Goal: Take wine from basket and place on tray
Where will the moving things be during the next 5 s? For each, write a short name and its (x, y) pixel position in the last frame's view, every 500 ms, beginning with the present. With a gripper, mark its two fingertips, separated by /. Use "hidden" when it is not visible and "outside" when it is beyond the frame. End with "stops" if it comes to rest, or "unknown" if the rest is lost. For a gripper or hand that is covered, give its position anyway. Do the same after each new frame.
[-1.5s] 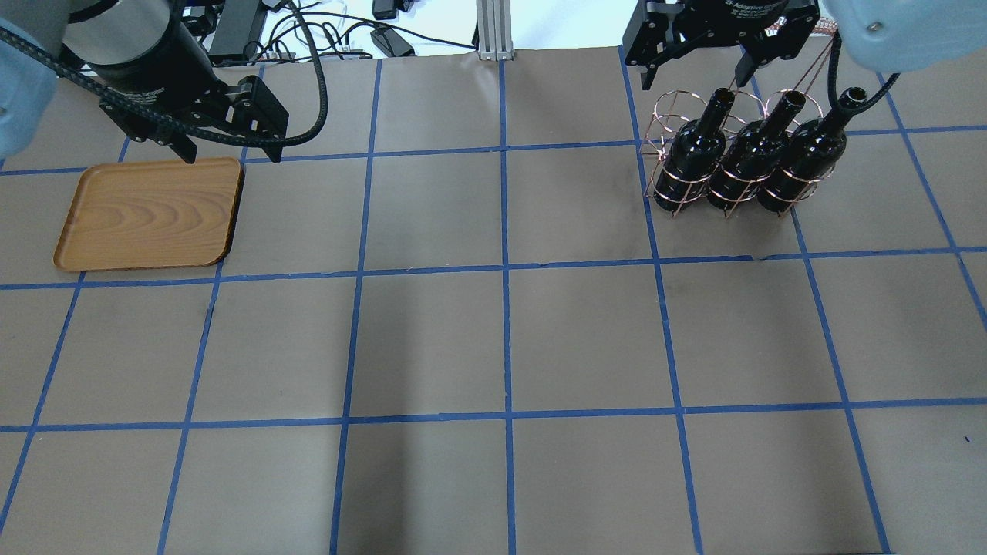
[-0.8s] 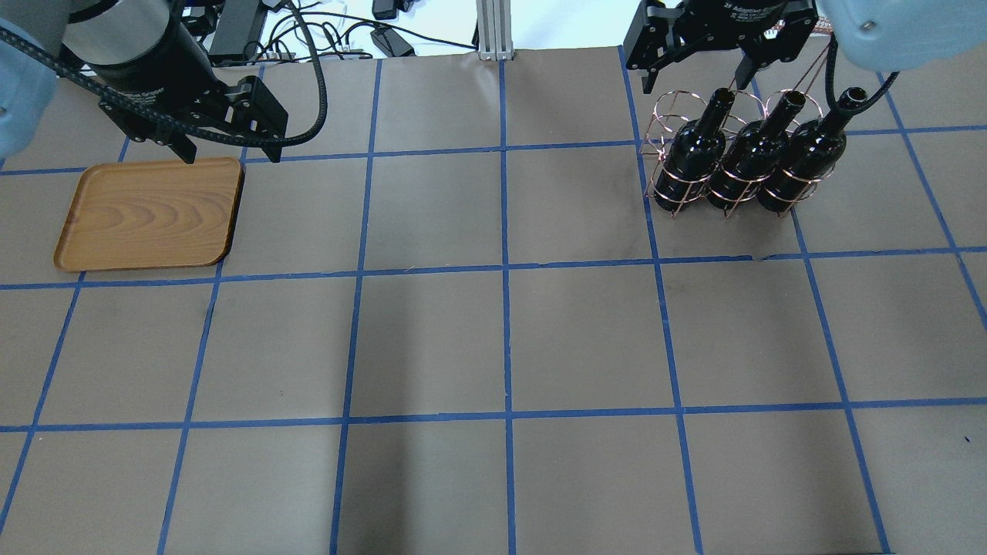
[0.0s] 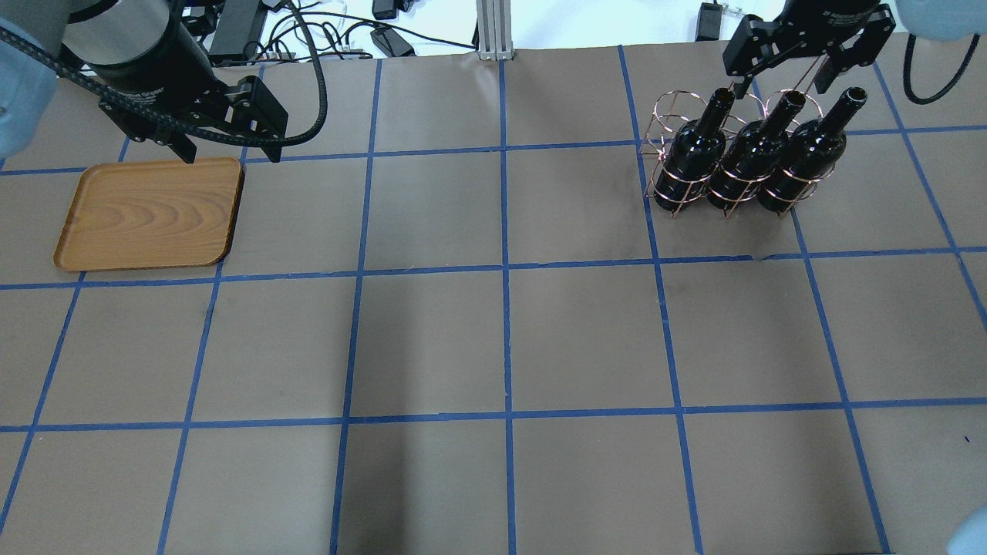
dark wine bottle: (753, 154) (753, 154) (753, 154) (762, 140) (781, 112) (738, 138) (647, 183) (518, 222) (442, 262) (418, 270) (418, 270)
robot's left gripper: (195, 156)/(274, 155) (195, 156)/(274, 155) (195, 156)/(274, 155) (195, 156)/(274, 155) (194, 156)/(273, 155) (190, 155)/(270, 154) (185, 158)/(265, 156) (166, 170)/(246, 165) (146, 171)/(225, 163) stops
robot's right gripper: (741, 90)/(818, 85) (753, 108)/(816, 102) (763, 118)/(800, 115) (784, 102)/(808, 99) (820, 46)/(848, 44) (767, 87)/(797, 86) (656, 132)/(684, 134) (509, 181)/(534, 186) (422, 229)/(444, 237) (394, 242)/(416, 251) (393, 241)/(419, 251)

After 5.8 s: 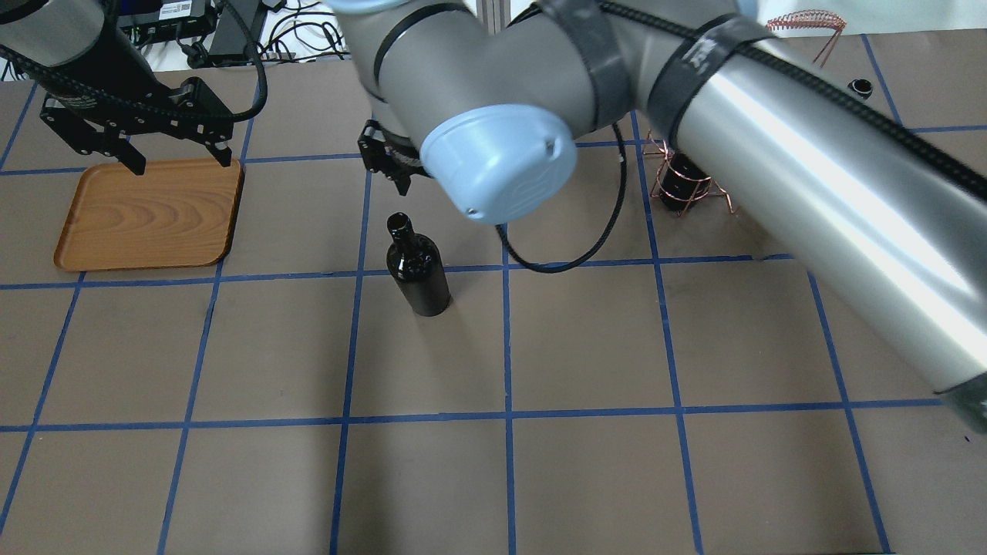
dark wine bottle: (418, 270) (418, 270) (418, 270) (418, 270) (418, 270) (418, 270) (418, 270) (417, 265) (355, 217) (259, 171) (150, 158)
robot's left gripper: (145, 167)/(224, 159) (172, 156)/(250, 150) (276, 162)/(354, 155) (359, 203)/(431, 199) (373, 222)/(435, 220) (372, 234)/(427, 233) (384, 241)/(418, 240) (390, 240)/(414, 239) (348, 186)/(372, 186) (202, 127)/(226, 128) (83, 110)/(106, 112)
robot's right gripper: (412, 191)/(480, 211) (540, 151)/(623, 159) (656, 141)/(748, 138) (679, 167)/(776, 163) (679, 154)/(775, 150) (680, 152)/(777, 147) (679, 149)/(776, 144) (678, 141)/(774, 138) (678, 142)/(774, 138) (676, 144)/(771, 140) (670, 129)/(760, 125)

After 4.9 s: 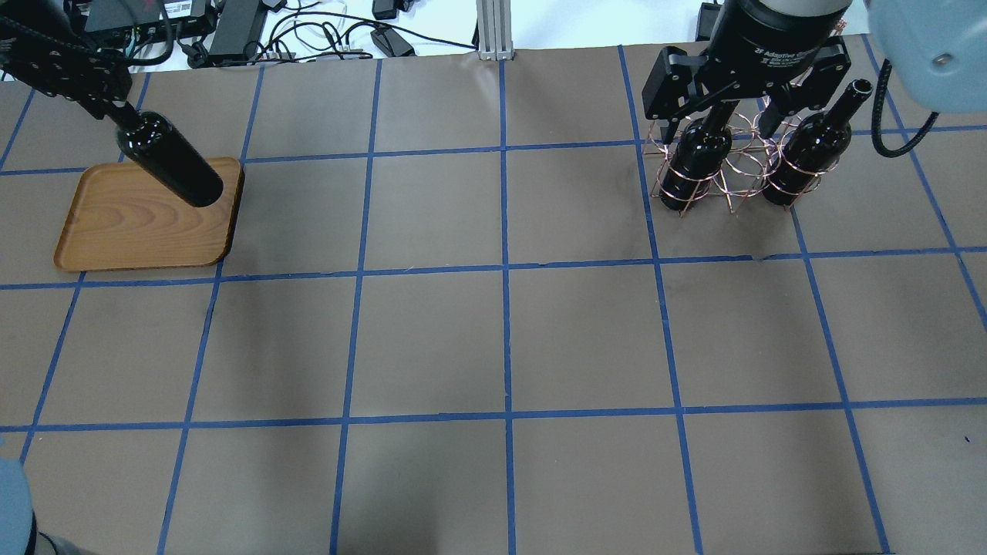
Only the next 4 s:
dark wine bottle: (167, 156) (113, 163) (113, 173) stops
robot's left gripper: (105, 112)/(128, 114) (37, 121)/(60, 124) (46, 134)/(67, 136) (49, 134)/(70, 136) (23, 127)/(74, 132) outside/(60, 118) (54, 106)/(135, 109) (156, 124)/(241, 128) (183, 155)/(268, 154)
robot's right gripper: (669, 137)/(761, 132) (677, 117)/(767, 114) stops

